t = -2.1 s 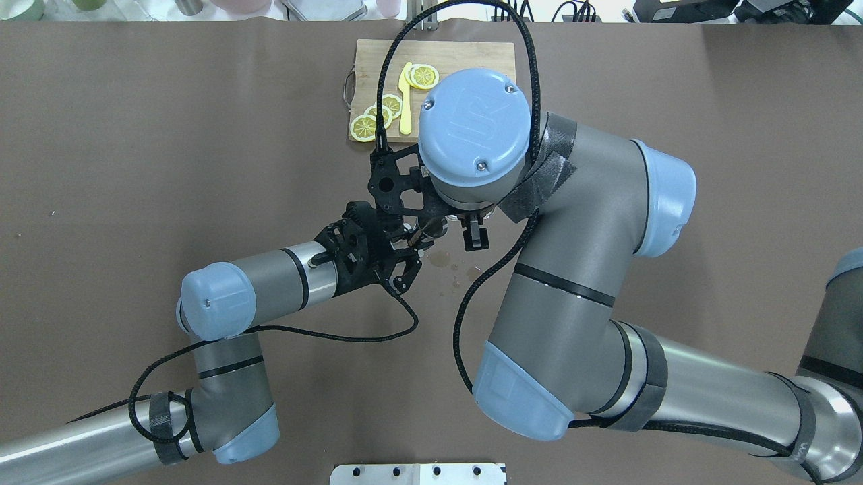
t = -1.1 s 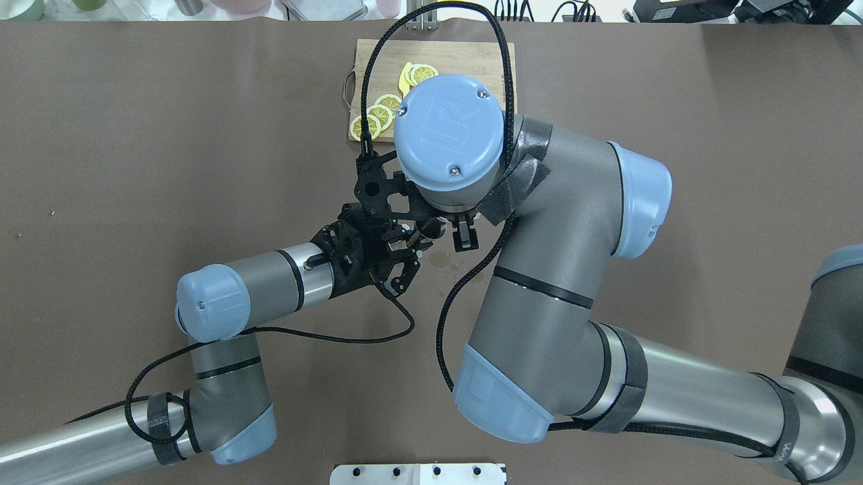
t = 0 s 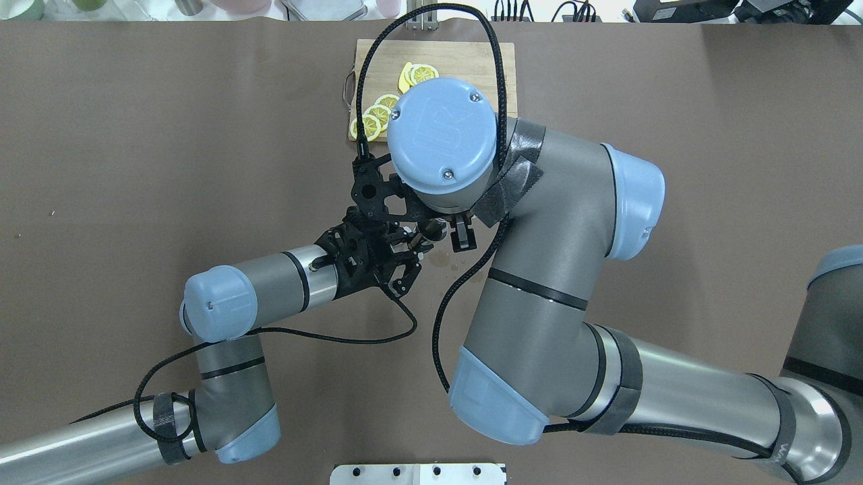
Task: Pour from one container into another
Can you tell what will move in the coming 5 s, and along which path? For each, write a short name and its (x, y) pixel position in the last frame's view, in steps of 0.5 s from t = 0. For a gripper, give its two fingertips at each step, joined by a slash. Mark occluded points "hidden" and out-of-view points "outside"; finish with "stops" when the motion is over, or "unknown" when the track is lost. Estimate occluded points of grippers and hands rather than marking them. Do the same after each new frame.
steel jigger: (429, 230) (429, 230) (429, 230) (429, 230) (429, 232) (424, 221) (395, 191) (357, 157) (312, 144) (281, 139) (229, 140)
small clear glass: hidden hidden hidden hidden (461, 182) (512, 161) (584, 143) (658, 127) (702, 124) (725, 129) (754, 147)
robot's left gripper: (428, 235)/(433, 246) (427, 235)/(432, 246) (426, 235)/(432, 246) (426, 235)/(432, 247) (425, 237)/(431, 249) (423, 230)/(428, 242) (402, 196)/(408, 207) (357, 165)/(364, 175) (306, 146)/(313, 156) (265, 147)/(273, 156) (240, 139)/(248, 148)
robot's right gripper: (460, 222)/(454, 190) (457, 223)/(451, 190) (450, 227)/(443, 194) (446, 224)/(439, 190) (468, 207)/(463, 172) (512, 186)/(510, 152) (583, 171)/(581, 139) (643, 153)/(641, 123) (693, 145)/(690, 118) (727, 155)/(723, 129) (744, 168)/(739, 142)

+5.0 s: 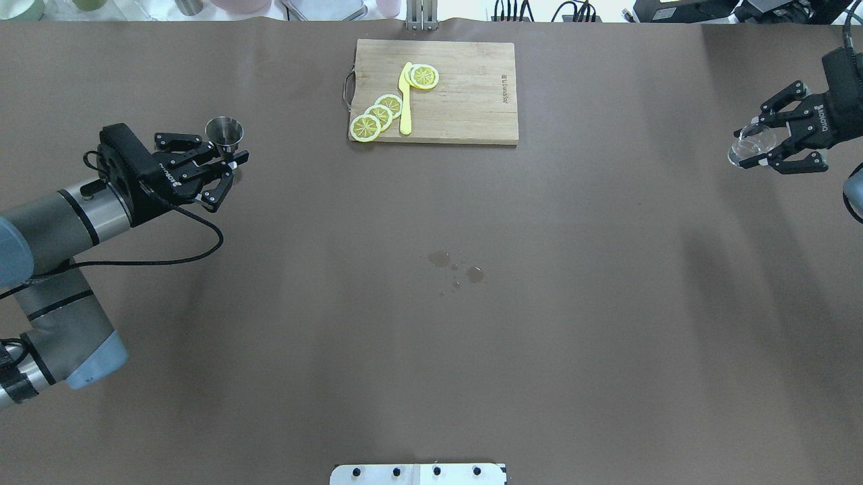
steel jigger: (229, 141) (235, 128) (239, 148) (212, 187) (179, 227) (174, 244) (184, 247) (190, 246) (200, 238) (211, 220) (212, 203)
small clear glass: (752, 145) (766, 152) (773, 152) (751, 156) (722, 162) (704, 178) (694, 200) (690, 216) (687, 226) (686, 235) (686, 237)
robot's left gripper: (240, 139)/(248, 149) (247, 128)/(255, 136) (256, 145)/(267, 153) (224, 168)/(235, 175) (195, 222)/(206, 228) (186, 237)/(196, 242) (197, 240)/(207, 245) (203, 239)/(213, 244) (217, 228)/(227, 233) (229, 207)/(240, 212) (222, 196)/(232, 201)
robot's right gripper: (744, 167)/(739, 141) (752, 171)/(750, 145) (760, 169)/(762, 143) (735, 164)/(741, 139) (704, 172)/(713, 149) (683, 185)/(693, 164) (677, 208)/(685, 187) (672, 226)/(679, 204) (672, 240)/(676, 216) (675, 247)/(677, 223) (674, 248)/(676, 224)

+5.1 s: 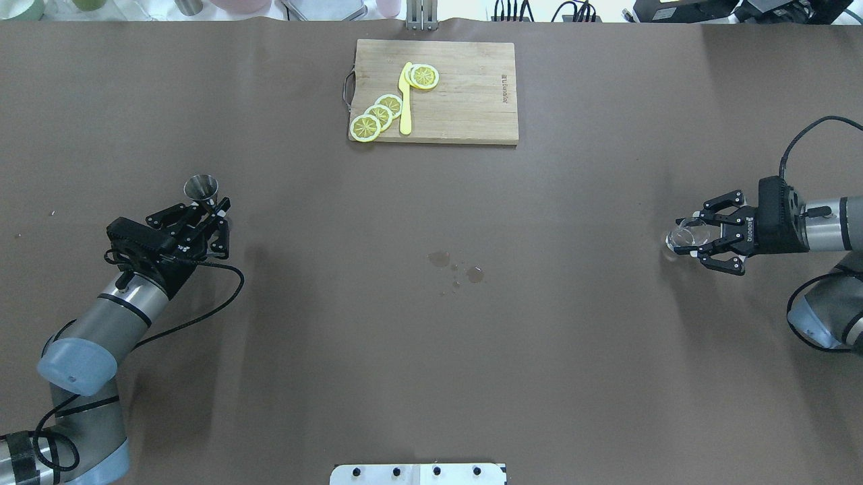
steel jigger: (210, 201) (205, 193) (209, 191) (222, 192) (229, 193) stops
robot's left gripper: (220, 195)/(231, 200) (214, 188)/(224, 192) (218, 187)/(228, 191) (233, 188)/(244, 192) stops
robot's right gripper: (674, 249)/(676, 224) (674, 249)/(676, 225) (673, 250)/(675, 226) (672, 250)/(674, 226) (672, 249)/(674, 225) (672, 249)/(674, 224) (677, 258)/(681, 214) (682, 250)/(686, 205) (717, 209)/(724, 164) (772, 158)/(794, 124) (843, 136)/outside

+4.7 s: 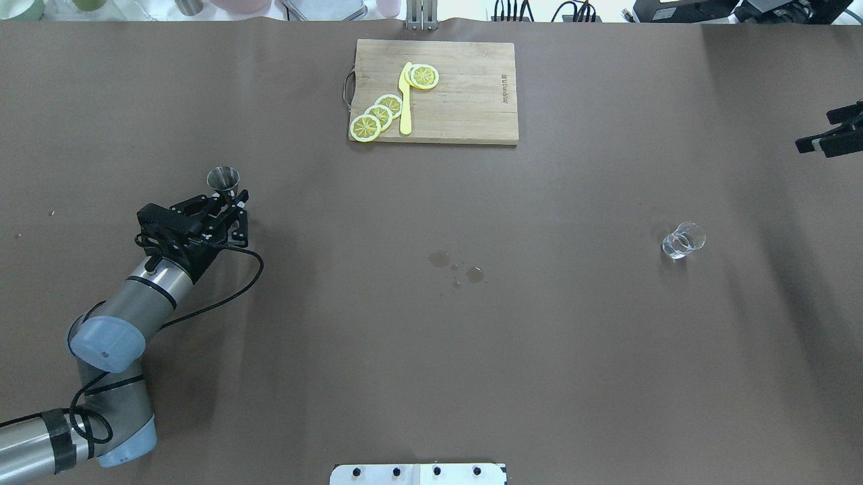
robot's left gripper: (239, 188)/(249, 192) (239, 188)/(249, 192) (238, 188)/(250, 193) (237, 188)/(252, 193) (231, 187)/(255, 197) (218, 187)/(263, 206) (215, 187)/(260, 206) (204, 196)/(250, 217) (181, 196)/(229, 222) (168, 185)/(223, 213) (199, 147)/(254, 179)
robot's right gripper: (797, 146)/(826, 119) outside outside outside outside outside outside outside stops

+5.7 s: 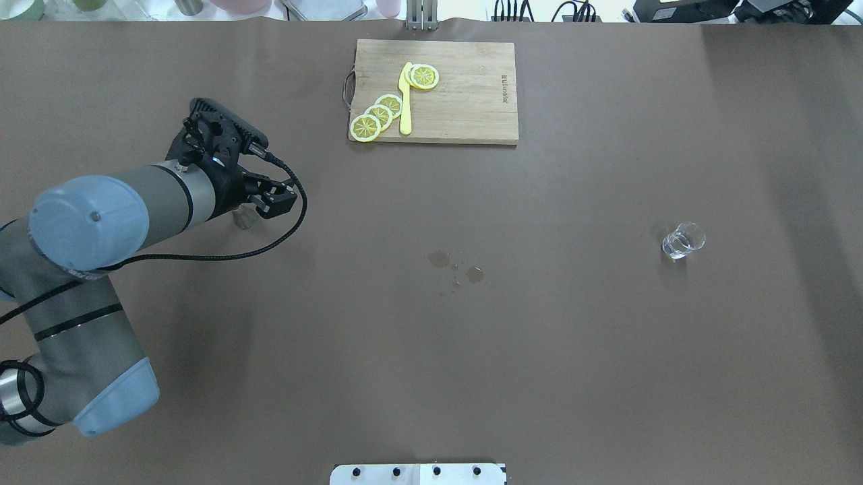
robot's left gripper: (240, 150)/(288, 183) (187, 145)/(232, 173) (62, 183)/(108, 195) outside outside outside outside outside outside stops

